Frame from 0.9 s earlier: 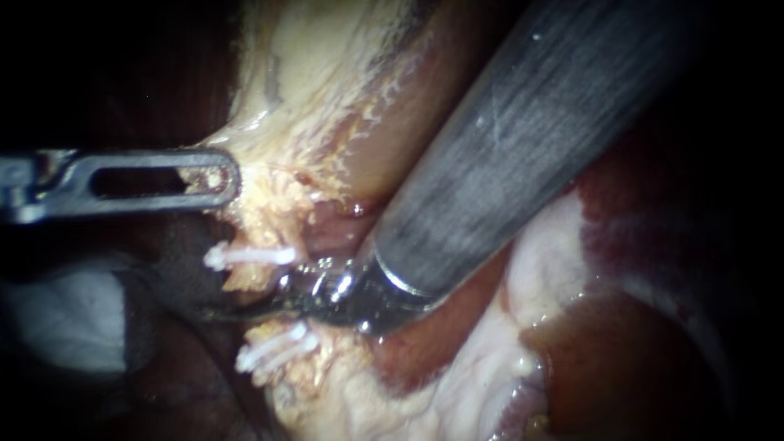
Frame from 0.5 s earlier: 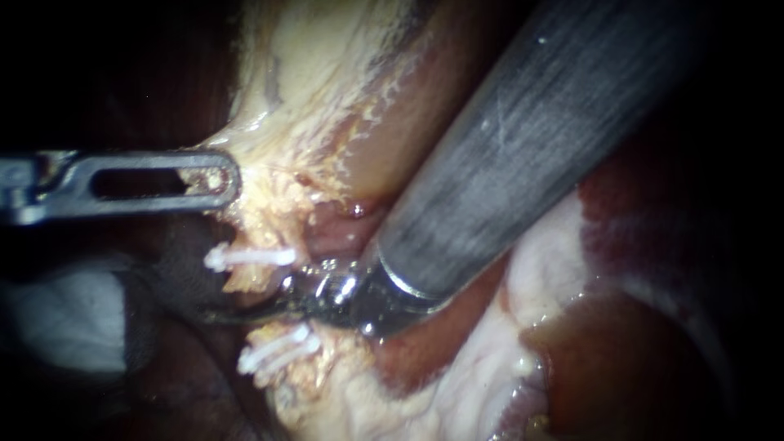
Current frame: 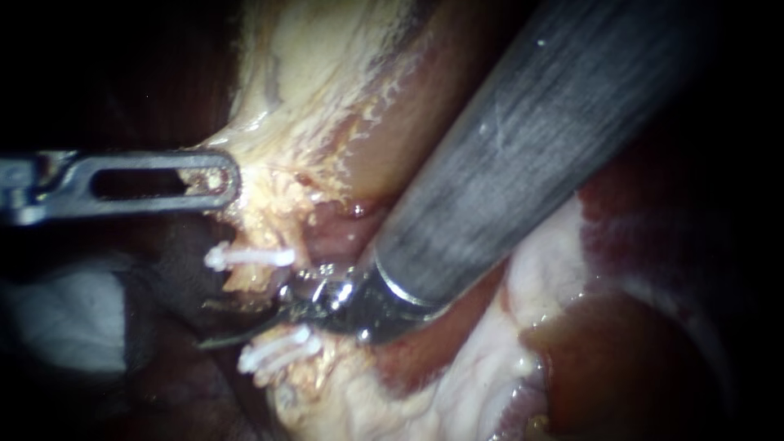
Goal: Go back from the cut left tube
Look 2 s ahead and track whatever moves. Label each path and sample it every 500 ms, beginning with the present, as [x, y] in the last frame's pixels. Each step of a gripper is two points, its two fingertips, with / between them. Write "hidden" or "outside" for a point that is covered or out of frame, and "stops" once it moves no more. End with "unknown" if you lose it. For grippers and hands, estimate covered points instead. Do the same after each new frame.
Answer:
left gripper: [239, 175]/[236, 184] [236, 174]/[234, 183] [234, 172]/[232, 180] [236, 172]/[233, 180] [258, 182]/[256, 191]
right gripper: [202, 303]/[198, 345] [234, 332]/[243, 394] [345, 313]/[367, 388] [450, 264]/[476, 350] [485, 232]/[510, 321]

